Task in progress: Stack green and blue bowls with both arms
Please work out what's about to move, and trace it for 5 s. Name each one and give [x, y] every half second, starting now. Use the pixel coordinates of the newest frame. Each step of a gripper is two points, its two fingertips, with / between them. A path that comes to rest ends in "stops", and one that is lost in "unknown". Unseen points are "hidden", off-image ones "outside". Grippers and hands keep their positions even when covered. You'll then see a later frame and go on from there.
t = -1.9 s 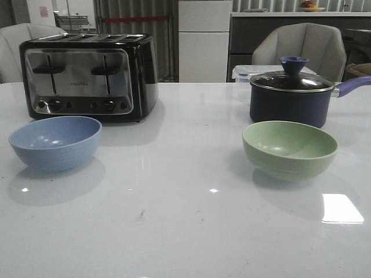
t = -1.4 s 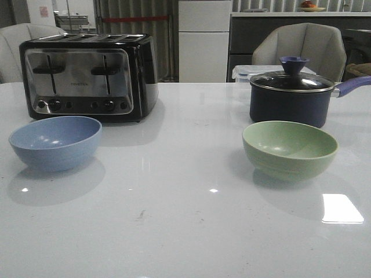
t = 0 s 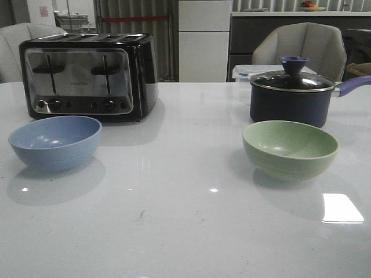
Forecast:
green bowl: [290, 151] [290, 151] [290, 151] [290, 151] [290, 151] [290, 151] [292, 150] [239, 141] [177, 132] [175, 169] [173, 185]
robot's right gripper: outside outside outside outside [326, 130]/[363, 137] [309, 151]/[348, 158] [321, 158]/[334, 160] [274, 118]/[285, 120] [211, 130]/[222, 130] [208, 166]/[219, 166] [199, 168]/[223, 166]

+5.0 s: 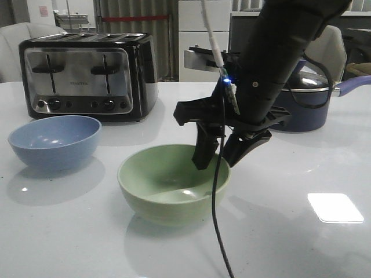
blue bowl: [55, 143] [55, 143] [55, 143] [55, 143] [55, 143] [55, 143] [55, 143] [55, 143] [52, 110] [107, 74] [164, 88]
robot's left gripper: outside outside outside outside outside/[5, 117] outside/[29, 145] [11, 145]/[32, 143] [17, 148]/[31, 147] [19, 114]/[27, 113] [80, 65]/[87, 65] [130, 78]/[137, 78]
robot's right gripper: [199, 169]/[223, 167] [240, 101]/[264, 96] outside outside outside stops

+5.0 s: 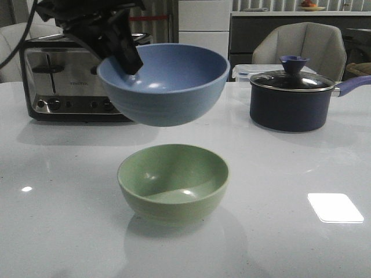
blue bowl: [163, 85] [173, 153] [174, 162] [174, 170] stops
robot's left gripper: [129, 75]/[136, 75] [140, 137]/[147, 138] [141, 154]/[149, 155] [134, 141]/[160, 145] [123, 25]/[152, 22] outside/[18, 3] outside outside outside outside outside

